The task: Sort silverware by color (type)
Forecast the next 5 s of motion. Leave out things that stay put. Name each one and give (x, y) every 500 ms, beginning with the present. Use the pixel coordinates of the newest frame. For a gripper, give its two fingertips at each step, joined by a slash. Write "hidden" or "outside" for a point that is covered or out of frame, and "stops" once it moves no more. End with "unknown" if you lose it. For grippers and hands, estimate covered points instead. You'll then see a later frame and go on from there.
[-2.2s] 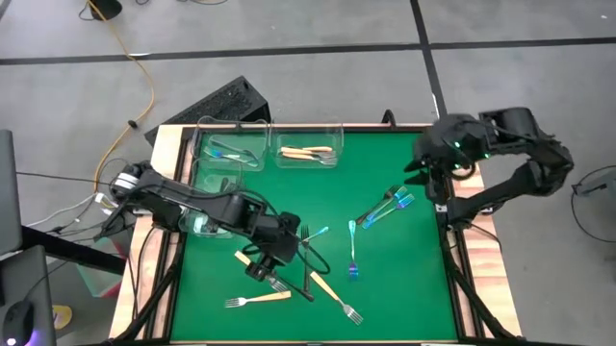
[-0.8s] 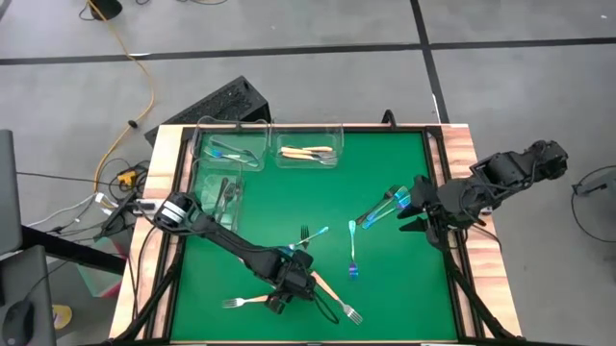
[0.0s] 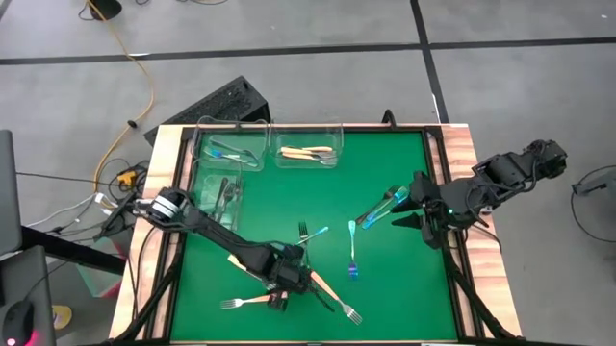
black fork: (308, 290) (329, 230) (316, 209) (313, 213) (316, 209) (318, 207) (309, 197) (285, 174) (244, 182) (220, 190) (222, 196)
robot's left gripper: (297, 280)/(297, 280) (312, 235)/(312, 235) (310, 216)/(310, 216) (310, 218)/(310, 218) (314, 214)/(313, 214) (316, 214)/(316, 214) (307, 193)/(307, 197) (247, 156)/(247, 166) (195, 132)/(195, 141) (195, 141)/(196, 149) (195, 139)/(196, 146)
robot's right gripper: (393, 225)/(392, 213) (378, 219)/(376, 206) (334, 234)/(332, 218) (316, 236)/(314, 213) (299, 235)/(297, 213) (298, 212)/(298, 210) (297, 192)/(297, 191) (274, 176)/(275, 175) (225, 181)/(225, 180) (213, 187)/(213, 186) (219, 194)/(219, 193)

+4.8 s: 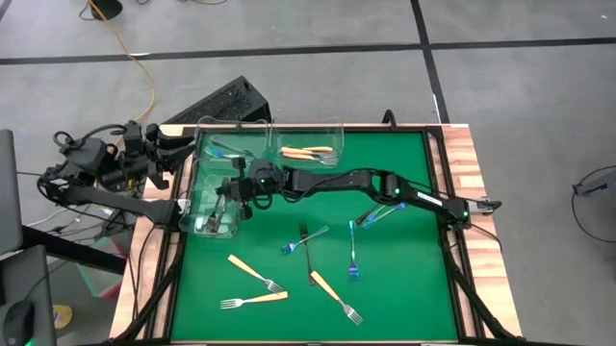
black fork: (221, 195) (223, 198) (225, 197) (225, 201) (226, 203) stops
robot's left gripper: (195, 139)/(196, 146) (195, 139)/(197, 146) (196, 140)/(198, 148) (196, 140)/(198, 147) (196, 139)/(198, 147) (195, 139)/(198, 146) (207, 153)/(210, 161) (255, 184)/(257, 194) (273, 190)/(273, 202) (234, 153)/(235, 163) (219, 135)/(221, 143)
robot's right gripper: (216, 192)/(216, 191) (220, 191)/(220, 190) (221, 188)/(221, 183) (220, 189)/(219, 180) (215, 188)/(215, 173) (217, 178)/(218, 161) (271, 161)/(270, 141) (340, 158)/(340, 138) (384, 175)/(383, 156) (384, 189)/(387, 172) (366, 223)/(373, 210)

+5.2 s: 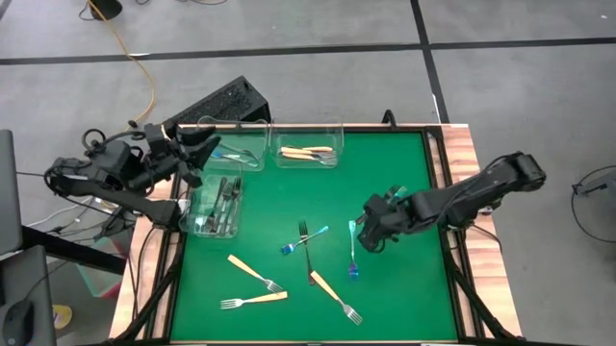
iridescent blue fork: (353, 250) (353, 250) (353, 250) (353, 250) (354, 249) (346, 245) (322, 226) (295, 193) (275, 166) (264, 145) (246, 133)
robot's left gripper: (215, 129)/(219, 137) (178, 116)/(180, 123) (174, 121)/(176, 129) (175, 122)/(177, 129) (175, 122)/(177, 129) (177, 123)/(178, 131) (178, 125)/(180, 133) (179, 126)/(181, 134) (178, 124)/(181, 130) stops
robot's right gripper: (363, 232)/(373, 222) (355, 245)/(369, 242) (350, 248)/(364, 246) (344, 254)/(358, 251) (351, 254)/(358, 253) (348, 254)/(349, 254) (320, 229)/(320, 229) (291, 194)/(291, 194) (272, 170)/(273, 170) (265, 145)/(266, 144) (238, 124)/(238, 124)

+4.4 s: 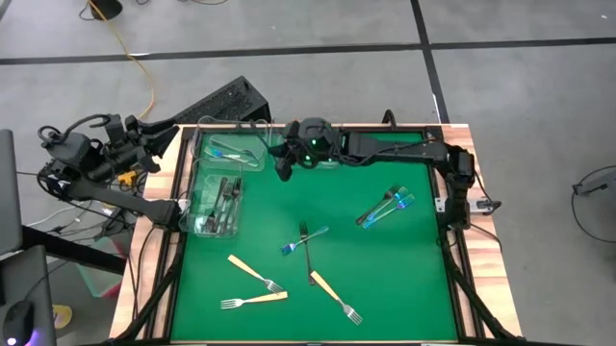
iridescent blue fork: (268, 147) (250, 135) (232, 123) (234, 126) (235, 129) (236, 132) (234, 143) stops
robot's left gripper: (177, 122)/(180, 128) (176, 121)/(180, 126) (175, 120)/(179, 126) (175, 120)/(180, 126) (176, 121)/(180, 127) (174, 120)/(179, 126) (174, 120)/(179, 125) (177, 125)/(182, 130) (195, 134)/(201, 141) (214, 144)/(218, 152) (229, 158)/(231, 165)
robot's right gripper: (268, 151)/(268, 150) (246, 126)/(246, 125) (230, 121)/(230, 121) (232, 132)/(232, 132) (237, 133)/(237, 132) (238, 135)/(239, 133) (238, 137)/(240, 133) (231, 113)/(236, 103) (287, 72)/(292, 59) (381, 107)/(384, 93) (415, 158)/(419, 147)

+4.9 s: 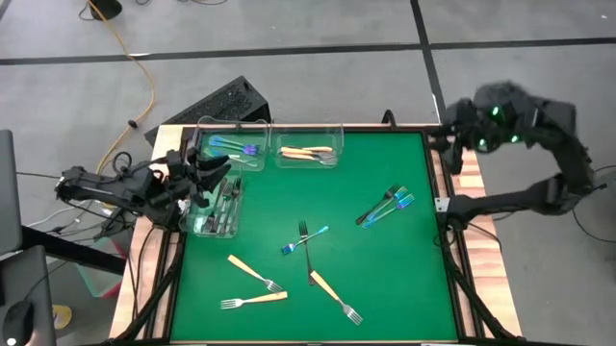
robot's left gripper: (229, 158)/(231, 165) (229, 158)/(229, 164) (238, 163)/(238, 170) (240, 163)/(240, 170) (240, 163)/(241, 170) (240, 163)/(241, 170) (240, 163)/(241, 170) (231, 160)/(231, 167) (221, 156)/(220, 163) stops
robot's right gripper: (419, 147)/(423, 136) (382, 189)/(385, 179) (377, 209)/(378, 198) (383, 224)/(383, 213) (382, 226)/(384, 216) (383, 228)/(385, 219) (373, 225)/(375, 215) (373, 223)/(378, 215) (382, 217)/(391, 213) (387, 204)/(397, 206) (391, 209)/(399, 213)

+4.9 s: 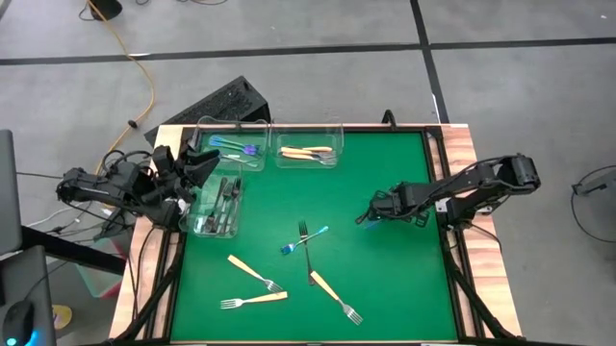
iridescent blue fork: (390, 212) (379, 214) (367, 215) (356, 216) (322, 181) (290, 153) (239, 119) (231, 137) (238, 146) (237, 152) (237, 152)
robot's left gripper: (219, 152)/(219, 159) (219, 152)/(219, 159) (219, 152)/(219, 159) (208, 147)/(207, 154) (205, 148)/(203, 155) (204, 145)/(202, 151) (198, 135)/(197, 139) (197, 135)/(197, 139) (197, 134)/(197, 139) (197, 134)/(197, 139) (205, 145)/(204, 152)
robot's right gripper: (391, 208)/(400, 212) (390, 217)/(392, 217) (382, 219)/(382, 219) (353, 207)/(353, 207) (320, 169)/(320, 169) (285, 143)/(286, 142) (241, 122)/(241, 122) (233, 140)/(234, 139) (244, 146)/(244, 145) (242, 147)/(247, 138) (267, 110)/(273, 96)

